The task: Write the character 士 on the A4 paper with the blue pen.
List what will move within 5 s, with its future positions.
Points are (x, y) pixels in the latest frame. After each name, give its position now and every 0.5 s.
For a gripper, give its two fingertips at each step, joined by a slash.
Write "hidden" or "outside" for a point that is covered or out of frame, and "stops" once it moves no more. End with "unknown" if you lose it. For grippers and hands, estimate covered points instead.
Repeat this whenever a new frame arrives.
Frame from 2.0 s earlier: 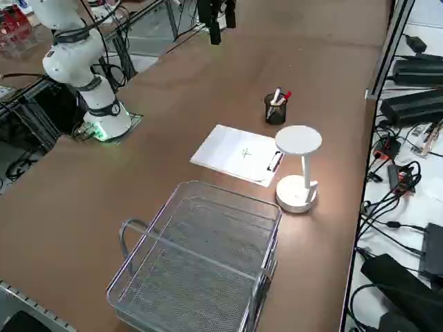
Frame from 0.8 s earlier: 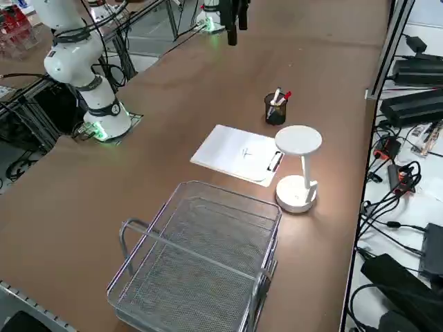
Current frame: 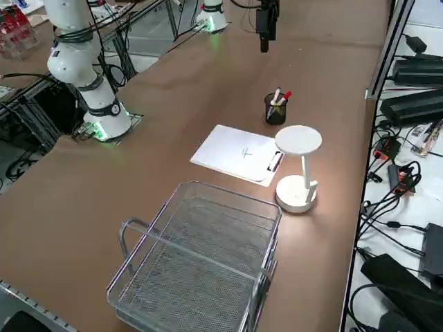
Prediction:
gripper: (263, 52)/(271, 40) (276, 64)/(283, 54) (281, 75)/(289, 67) (280, 79)/(290, 72) (278, 84)/(287, 78) (277, 93)/(285, 87) (276, 93)/(283, 89) (276, 94)/(282, 91) (277, 95)/(281, 92) stops

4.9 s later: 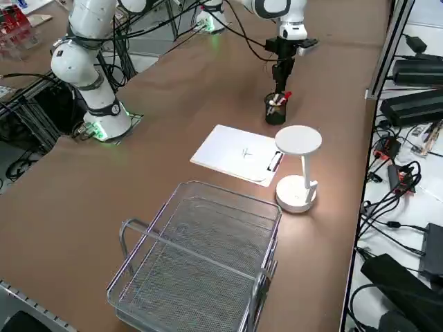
white pen with blue ink: (274, 103) (273, 102) (274, 90) (275, 78) (276, 68) (260, 88) (245, 108) (232, 126) (226, 139) (224, 144) (223, 148)
gripper: (279, 92)/(281, 91) (278, 91)/(280, 90) (277, 83)/(279, 81) (282, 58)/(284, 56) (279, 54)/(281, 52) (263, 82)/(264, 80) (247, 101)/(248, 98) (235, 116)/(236, 113) (229, 130)/(230, 127) (227, 133)/(228, 130) (226, 136)/(227, 134)

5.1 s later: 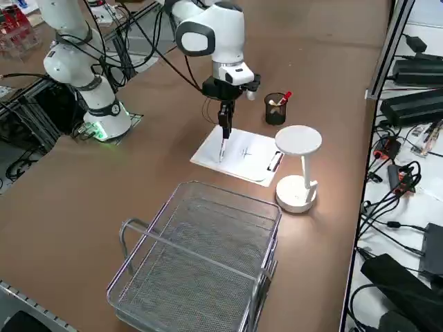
white pen with blue ink: (223, 149) (224, 150) (224, 151) (225, 149) (225, 148) (226, 147) (227, 144) (228, 142) (229, 139) (231, 144) (232, 149)
gripper: (226, 137)/(228, 134) (227, 139)/(228, 136) (228, 139)/(229, 136) (228, 139)/(229, 136) (230, 136)/(231, 133) (231, 135)/(232, 132) (232, 134)/(233, 132) (232, 131)/(233, 128) (233, 127)/(235, 124) (236, 131)/(237, 128) (237, 137)/(238, 134)

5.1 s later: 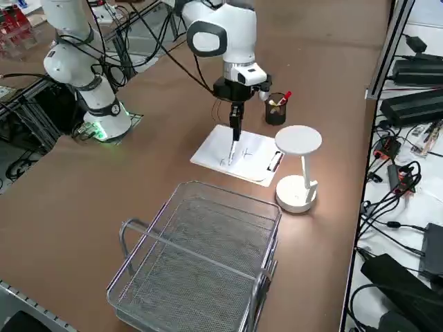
gripper: (236, 139)/(237, 136) (237, 143)/(238, 140) (237, 143)/(238, 140) (237, 142)/(239, 139) (239, 138)/(240, 135) (240, 134)/(242, 131) (241, 132)/(242, 129) (239, 128)/(240, 125) (237, 129)/(238, 126) (235, 133)/(236, 131) (233, 135)/(234, 132)

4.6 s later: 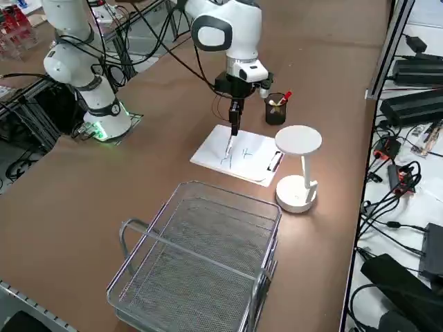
white pen with blue ink: (230, 145) (229, 146) (229, 147) (230, 148) (231, 149) (233, 149) (235, 149) (239, 144) (243, 137) (248, 130) (257, 109)
gripper: (235, 134)/(236, 131) (233, 135)/(234, 132) (233, 136)/(234, 133) (234, 137)/(235, 134) (236, 138)/(237, 135) (239, 139)/(240, 136) (241, 139)/(242, 136) (246, 139)/(247, 136) (249, 137)/(250, 134) (252, 120)/(254, 117) (261, 88)/(262, 85)

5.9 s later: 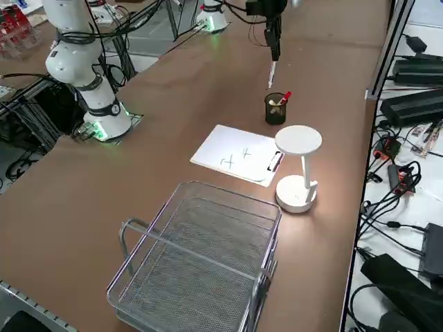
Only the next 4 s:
white pen with blue ink: (273, 73) (274, 80) (275, 86) (276, 93) (274, 98) (272, 103) (273, 103) stops
gripper: (276, 60)/(277, 57) (283, 62)/(284, 59) (283, 71)/(284, 68) (280, 80)/(280, 78) (276, 87)/(277, 85) (275, 92)/(276, 89) (275, 93)/(278, 84) (282, 66)/(286, 54) (266, 35)/(274, 22)

